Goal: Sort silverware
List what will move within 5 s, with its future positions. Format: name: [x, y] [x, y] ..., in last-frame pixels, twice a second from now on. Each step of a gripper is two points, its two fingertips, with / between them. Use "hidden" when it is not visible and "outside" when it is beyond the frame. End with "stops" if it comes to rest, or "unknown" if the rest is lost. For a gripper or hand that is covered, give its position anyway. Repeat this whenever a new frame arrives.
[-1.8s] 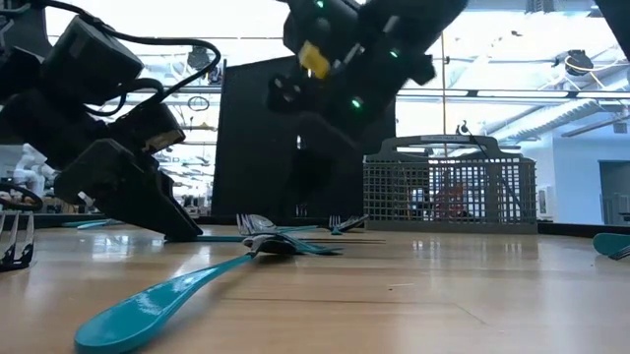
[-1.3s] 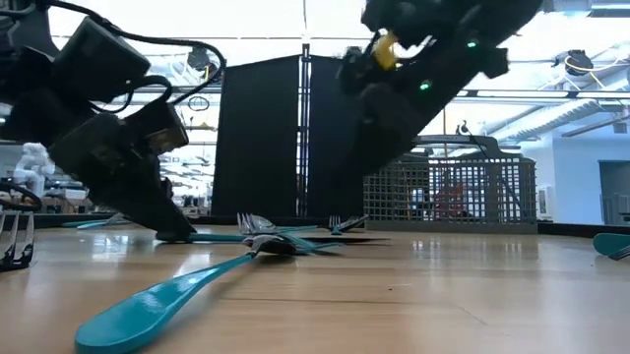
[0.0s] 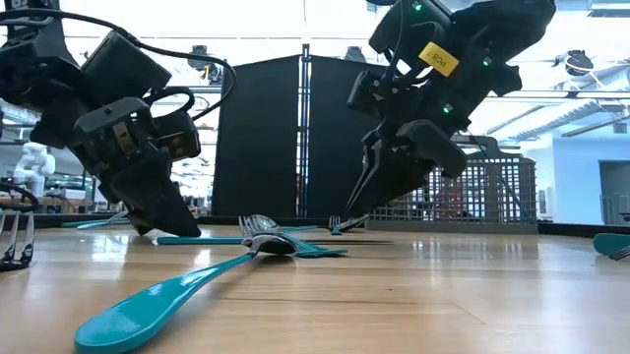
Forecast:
robot's left gripper: [191, 239]/[188, 231] [209, 227]/[199, 226] [202, 229]/[193, 232] [187, 244]/[180, 248] [183, 252]/[178, 255] [183, 254]/[179, 255] [184, 260]/[182, 255] [186, 258]/[184, 252] [208, 218]/[205, 211] [226, 187]/[220, 184] [233, 210]/[226, 210]
robot's right gripper: [351, 214]/[348, 210] [349, 212]/[347, 209] [347, 210]/[346, 208] [343, 206]/[342, 204] [343, 206]/[342, 204] [345, 208]/[343, 206] [345, 212]/[341, 208] [343, 229]/[340, 224] [338, 197]/[336, 195] [332, 168]/[332, 168] [332, 168]/[333, 168]

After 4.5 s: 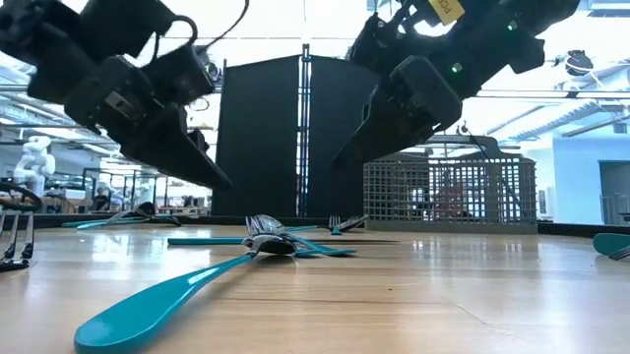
teal-handled knife: [283, 241] [285, 241] [286, 241] [287, 241] [284, 240] [281, 240] [279, 240] [277, 240] [277, 240] [273, 240] [267, 240]
teal-handled fork: [287, 239] [287, 239] [287, 239] [287, 239] [287, 239] [287, 239] [287, 239] [287, 239] [287, 239] [300, 239] [320, 240]
teal-handled spoon: [301, 239] [301, 239] [301, 239] [301, 239] [301, 239] [301, 239] [301, 239] [301, 239] [301, 239] [316, 240] [341, 241]
robot's left gripper: [226, 187]/[220, 184] [233, 210]/[226, 210] [216, 260]/[211, 265] [211, 265]/[209, 267] [206, 260]/[204, 261] [204, 262]/[202, 262] [196, 267]/[194, 267] [196, 267]/[194, 267] [193, 269]/[191, 269] [188, 272]/[185, 272] [171, 279]/[169, 278]
robot's right gripper: [332, 168]/[332, 168] [332, 168]/[333, 168] [335, 172]/[335, 171] [335, 172]/[335, 171] [335, 172]/[335, 172] [334, 170]/[334, 170] [270, 112]/[274, 117] [212, 143]/[221, 146] [212, 193]/[222, 193] [243, 234]/[250, 231] [293, 246]/[295, 240]

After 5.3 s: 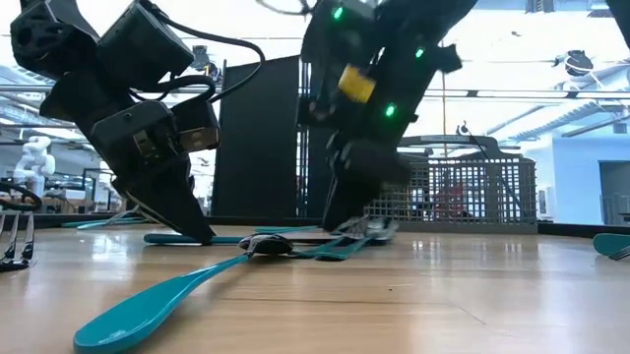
teal-handled knife: [263, 240] [263, 240] [263, 239] [263, 239] [263, 239] [262, 239] [258, 238] [255, 238] [254, 237] [254, 233] [261, 181]
teal-handled fork: [333, 241] [335, 241] [335, 241] [335, 241] [366, 238] [377, 235] [376, 233] [375, 233] [372, 232] [362, 229] [369, 229]
teal-handled spoon: [355, 242] [359, 242] [359, 242] [359, 242] [380, 243] [406, 242] [418, 242] stops
robot's left gripper: [170, 280]/[167, 279] [169, 280]/[167, 278] [172, 279]/[170, 276] [174, 278]/[172, 275] [174, 277]/[172, 274] [174, 277]/[173, 274] [168, 275]/[167, 269] [165, 273]/[163, 267] [165, 273]/[163, 266] [195, 234]/[191, 226] [221, 126]/[217, 118]
robot's right gripper: [330, 225]/[329, 220] [370, 158]/[371, 161] [308, 193]/[313, 192] [309, 218]/[314, 215] [372, 242]/[375, 236] [400, 169]/[402, 165] [298, 172]/[300, 170] [303, 226]/[304, 220] [320, 247]/[320, 240] [325, 248]/[325, 248] [288, 188]/[288, 188]

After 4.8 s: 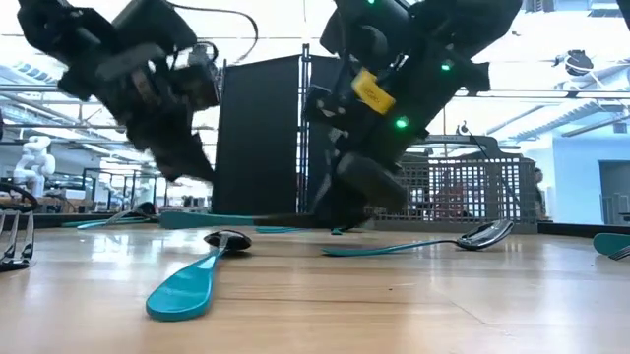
teal-handled knife: [262, 220] [259, 121] [386, 47] [445, 64] [481, 86] [505, 98] [524, 105] [534, 122] [522, 146] [511, 166] [505, 169]
teal-handled fork: [360, 223] [383, 237] stops
robot's left gripper: [216, 179]/[213, 173] [217, 42]/[213, 32] [221, 39]/[217, 31] [226, 55]/[225, 49] [232, 62]/[232, 57] [232, 60]/[232, 55] [232, 60]/[232, 54] [232, 60]/[232, 55] [232, 60]/[232, 55] [232, 65]/[232, 60] [231, 67]/[232, 62]
robot's right gripper: [309, 218]/[310, 218] [304, 116]/[304, 115] [415, 37]/[415, 37] [474, 46]/[474, 46] [508, 52]/[508, 52] [529, 60]/[529, 60] [548, 66]/[548, 66] [548, 86]/[548, 86] [516, 115]/[516, 115] [509, 134]/[502, 135] [491, 140]/[477, 137]

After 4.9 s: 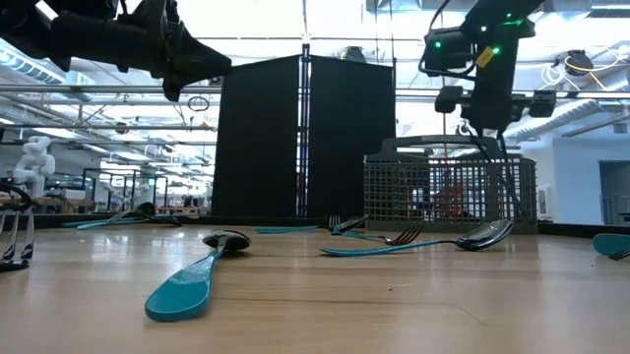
teal-handled knife: [508, 170] [495, 165] stops
gray cutlery basket: [450, 189] [437, 189] stops
teal-handled spoon: [117, 218] [117, 218] [117, 218] [117, 218] [117, 218] [117, 218] [117, 218] [119, 219] [127, 220] [133, 221] [138, 222]
robot's left gripper: [231, 68]/[232, 62] [231, 67]/[232, 62] [231, 65]/[231, 60] [228, 90]/[227, 83] [202, 148]/[205, 146] [199, 188]/[201, 188] [144, 190]/[147, 192] [133, 205]/[132, 210] [128, 222]/[126, 227] [125, 229]/[124, 230] [126, 219]/[125, 220]
robot's right gripper: [497, 139]/[482, 137] [459, 115]/[453, 109] [440, 23]/[438, 29] [447, 46]/[442, 56] [398, 54]/[393, 62] [361, 119]/[358, 124] [365, 130]/[362, 134] [369, 136]/[366, 140] [371, 140]/[367, 143] [373, 147]/[369, 149] [373, 146]/[369, 149]

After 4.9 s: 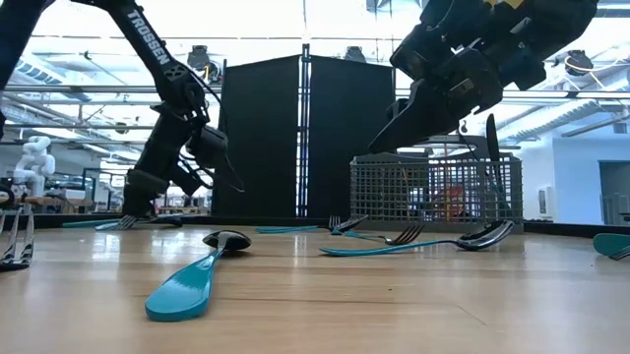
teal-handled fork: [146, 219] [141, 214] [159, 207] [175, 204] [177, 204] [174, 216] [172, 224] stops
teal-handled knife: [118, 221] [136, 213] [167, 202] [192, 187] [207, 171] [207, 163] [206, 161] [238, 137] [267, 84] [277, 55] [282, 52]
robot's left gripper: [124, 223]/[123, 223] [130, 210]/[129, 211] [168, 205]/[168, 206] [195, 199]/[194, 200] [199, 174]/[199, 175] [196, 156]/[195, 157] [197, 155]/[196, 157] [223, 166]/[223, 167] [272, 61]/[271, 59] [280, 40]/[279, 38] [286, 46]/[285, 44]
robot's right gripper: [373, 146]/[369, 149] [373, 146]/[369, 149] [369, 142]/[366, 144] [370, 142]/[366, 145] [369, 142]/[366, 145] [369, 142]/[366, 145] [369, 142]/[366, 145] [370, 142]/[366, 145] [353, 111]/[350, 115] [327, 46]/[325, 55] [280, 58]/[289, 71]

